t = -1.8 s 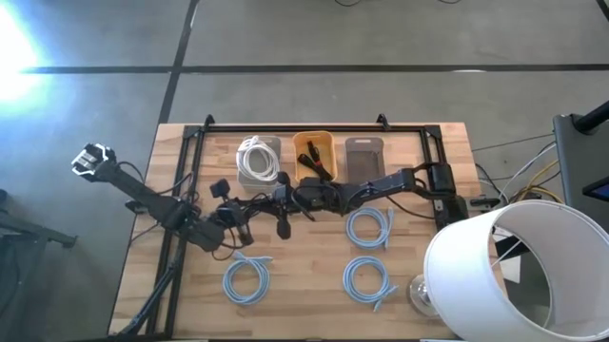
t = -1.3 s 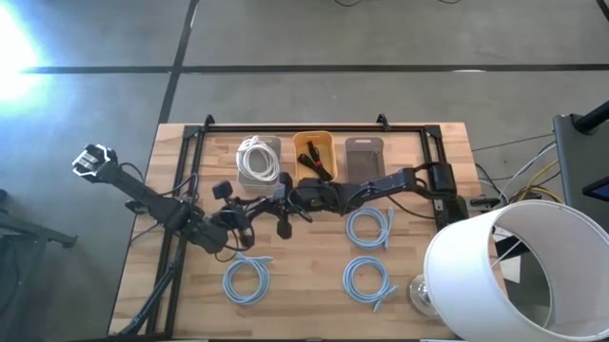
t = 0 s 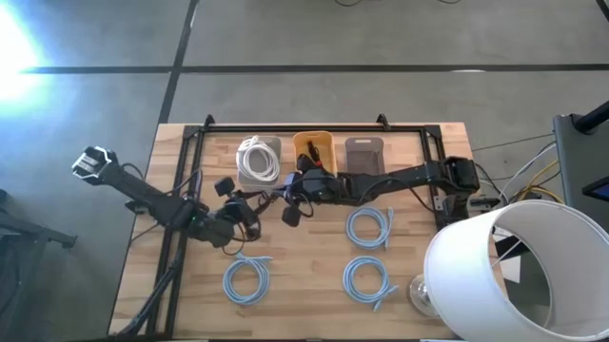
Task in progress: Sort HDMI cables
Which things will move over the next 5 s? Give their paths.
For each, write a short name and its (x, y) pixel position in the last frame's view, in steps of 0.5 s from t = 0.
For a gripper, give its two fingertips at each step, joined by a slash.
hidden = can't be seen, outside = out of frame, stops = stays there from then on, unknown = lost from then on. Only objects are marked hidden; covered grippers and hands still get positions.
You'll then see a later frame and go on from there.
black cable: (265, 199) (270, 203) (289, 185) (303, 167) (316, 163) (323, 161) stops
coiled blue cable: (368, 228) (368, 228) (368, 228) (368, 228) (368, 228) (368, 228) (368, 228) (368, 228) (364, 227) (357, 226) (339, 206)
robot's right gripper: (273, 190)/(273, 190) (280, 188)/(280, 188) (302, 169)/(302, 169) (316, 148)/(316, 148) (315, 149)/(315, 148) (315, 150)/(317, 144) (318, 173)/(322, 166) (345, 228)/(349, 222) (351, 239)/(355, 235) (337, 240)/(340, 237) (326, 234)/(326, 233)

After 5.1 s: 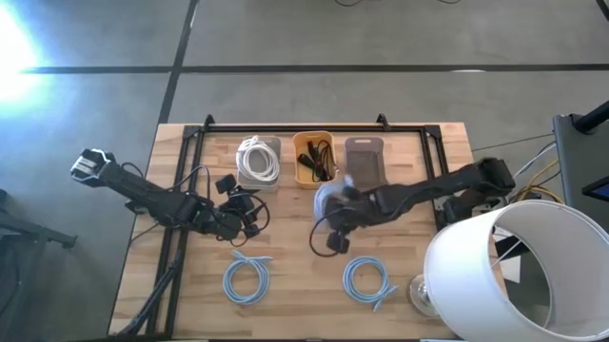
coiled blue cable: (335, 200) (348, 161) (355, 164) (360, 167) stops
robot's right gripper: (329, 223)/(329, 222) (341, 182)/(342, 182) (350, 175)/(351, 173) (350, 177)/(352, 172) (341, 179)/(344, 172) (350, 225)/(352, 217) (368, 256)/(370, 249) (368, 264)/(370, 256) (367, 265)/(369, 258) (370, 268)/(371, 261) (365, 259)/(366, 257)

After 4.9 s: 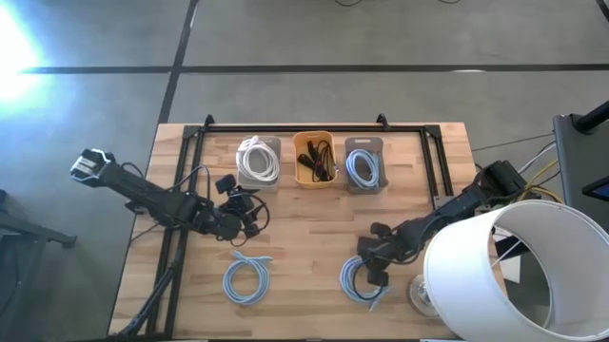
coiled blue cable: (364, 280) (337, 275) (332, 227) (359, 169) (360, 167) stops
robot's left gripper: (259, 189)/(265, 201) (259, 189)/(265, 201) (259, 189)/(265, 201) (259, 189)/(265, 201) (259, 189)/(265, 201) (259, 189)/(265, 201) (259, 189)/(265, 201) (259, 189)/(265, 201) (259, 189)/(265, 201) (261, 197)/(266, 208) (254, 220)/(256, 232)
robot's right gripper: (366, 261)/(366, 257) (343, 250)/(343, 250) (345, 206)/(345, 206) (373, 154)/(374, 154) (374, 142)/(374, 142) (371, 151)/(374, 148) (366, 155)/(372, 149) (359, 151)/(365, 143) (340, 169)/(342, 159) (314, 219)/(313, 208) (294, 229)/(293, 218)

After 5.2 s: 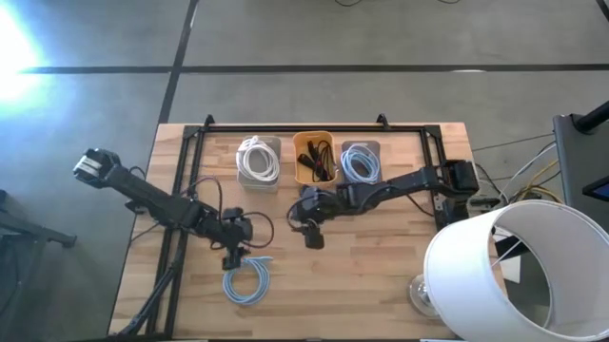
coiled blue cable: (246, 279) (246, 279) (251, 274) (274, 239) (282, 223) (282, 218) (282, 214) (283, 212) (285, 211) (289, 210) (291, 208)
robot's left gripper: (251, 239)/(250, 251) (247, 253)/(245, 265) (254, 255)/(254, 258) (270, 223)/(270, 226) (272, 205)/(274, 208) (272, 199)/(274, 203) (272, 197)/(274, 200) (272, 196)/(274, 200) (275, 198)/(277, 201) stops
robot's right gripper: (293, 230)/(292, 219) (290, 233)/(289, 222) (286, 231)/(285, 220) (301, 222)/(301, 210) (306, 216)/(306, 206) (298, 216)/(298, 205) (293, 215)/(293, 204) (292, 206)/(294, 195) (294, 204)/(295, 193) (295, 201)/(296, 197) (296, 202)/(296, 201)

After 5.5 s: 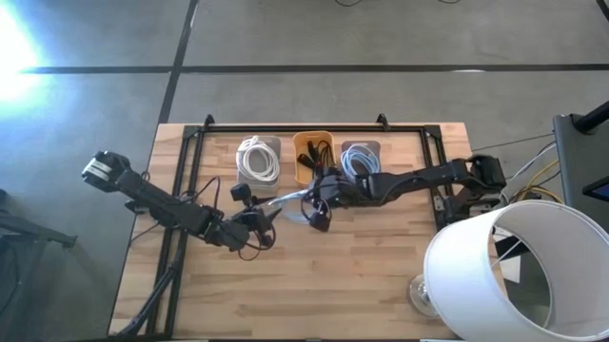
coiled blue cable: (294, 206) (330, 169) (357, 165) (363, 166) stops
robot's left gripper: (275, 197)/(280, 208) (273, 197)/(278, 208) (272, 197)/(277, 208) (272, 197)/(278, 208) (272, 197)/(278, 208) (272, 197)/(277, 208) (255, 189)/(260, 199) (239, 186)/(243, 194) (228, 180)/(231, 187) (228, 182)/(232, 190) (230, 185)/(234, 192)
robot's right gripper: (305, 199)/(306, 198) (344, 162)/(345, 161) (373, 160)/(373, 160) (376, 162)/(377, 162) (369, 163)/(375, 160) (350, 168)/(354, 164) (341, 200)/(342, 194) (357, 204)/(357, 200) (377, 202)/(376, 198) (386, 205)/(385, 201) (384, 209)/(383, 206)

